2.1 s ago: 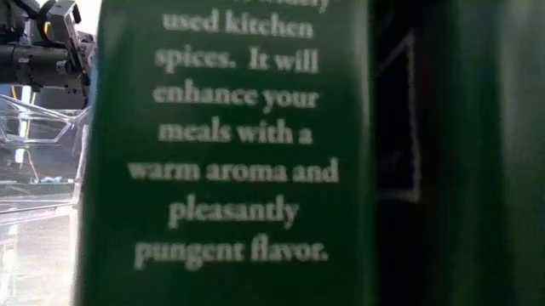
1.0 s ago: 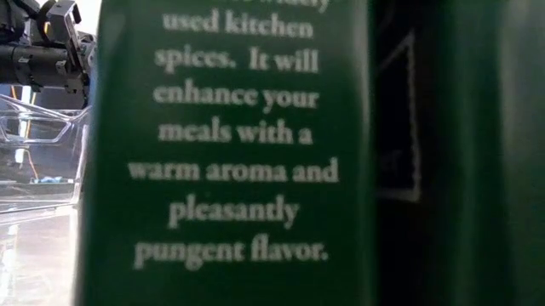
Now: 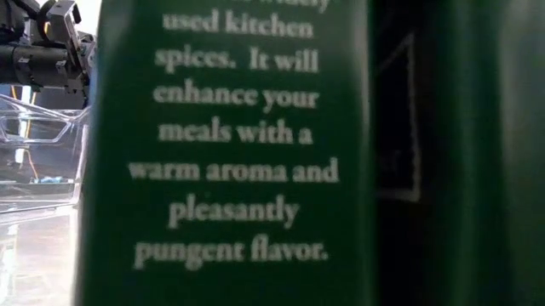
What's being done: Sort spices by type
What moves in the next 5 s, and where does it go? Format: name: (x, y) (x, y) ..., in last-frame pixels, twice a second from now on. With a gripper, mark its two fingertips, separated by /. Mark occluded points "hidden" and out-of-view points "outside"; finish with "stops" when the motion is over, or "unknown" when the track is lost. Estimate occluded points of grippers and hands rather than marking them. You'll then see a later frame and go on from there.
robot's right gripper: (412, 90)/(412, 90) (412, 90)/(412, 90) (417, 50)/(417, 50) (378, 83)/(382, 86) (386, 143)/(408, 145) (398, 152)/(421, 151) (396, 162)/(419, 160) (391, 163)/(412, 160) (396, 182)/(414, 178) (401, 167)/(408, 166) (434, 75)/(444, 83)

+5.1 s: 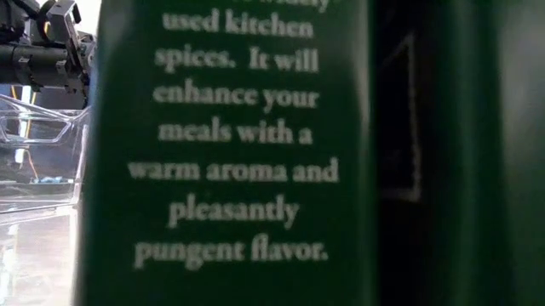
robot's right gripper: (459, 61)/(470, 69) outside outside outside outside outside outside outside (505, 47)/(526, 62) (355, 19)/(357, 40) outside/(284, 27)

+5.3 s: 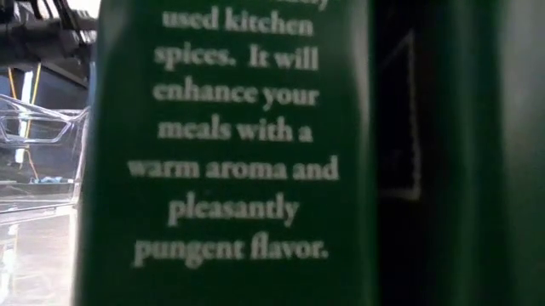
robot's left gripper: (140, 32)/(140, 32) (160, 5)/(160, 5) (182, 0)/(182, 0) (185, 4)/(185, 4) (187, 7)/(187, 7) (185, 4)/(185, 4) (184, 5)/(184, 5) (186, 8)/(186, 8) (202, 6)/(202, 6) (324, 26)/(324, 26) (395, 118)/(395, 118)
robot's right gripper: (261, 61)/(276, 81) (306, 131)/(306, 132) (293, 136)/(293, 136) (296, 152)/(296, 152) (383, 159)/(383, 159) (350, 167)/(350, 167) (320, 189)/(320, 189) (393, 193)/(393, 193) (404, 146)/(404, 146) (441, 144)/(441, 144) (435, 149)/(435, 149)

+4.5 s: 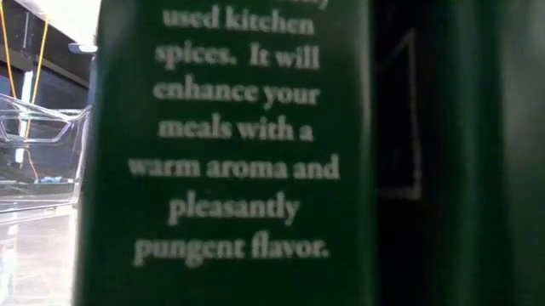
robot's left gripper: (324, 26)/(324, 26) (395, 118)/(395, 118) (385, 208)/(385, 208) (397, 196)/(397, 196) (397, 206)/(397, 206) (388, 211)/(388, 211) (386, 212)/(386, 212) (380, 211)/(380, 211) (363, 111)/(363, 111) outside (199, 9)/(199, 9)
robot's right gripper: (441, 144)/(441, 144) (435, 149)/(435, 149) (430, 163)/(430, 163) (438, 190)/(438, 190) (422, 199)/(422, 199) (413, 170)/(413, 170) (387, 149)/(387, 149) (383, 146)/(383, 146) (380, 111)/(380, 111) (366, 90)/(370, 95) (386, 123)/(408, 127)

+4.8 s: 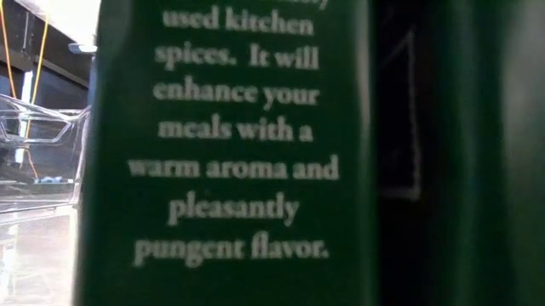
robot's left gripper: outside (199, 3)/(199, 3) outside outside outside (209, 1)/(209, 1) (209, 1)/(209, 1) outside outside outside (207, 4)/(207, 4)
robot's right gripper: (391, 101)/(402, 105) (388, 147)/(417, 149) (390, 179)/(422, 177) (406, 127)/(421, 129) outside outside outside outside outside outside outside

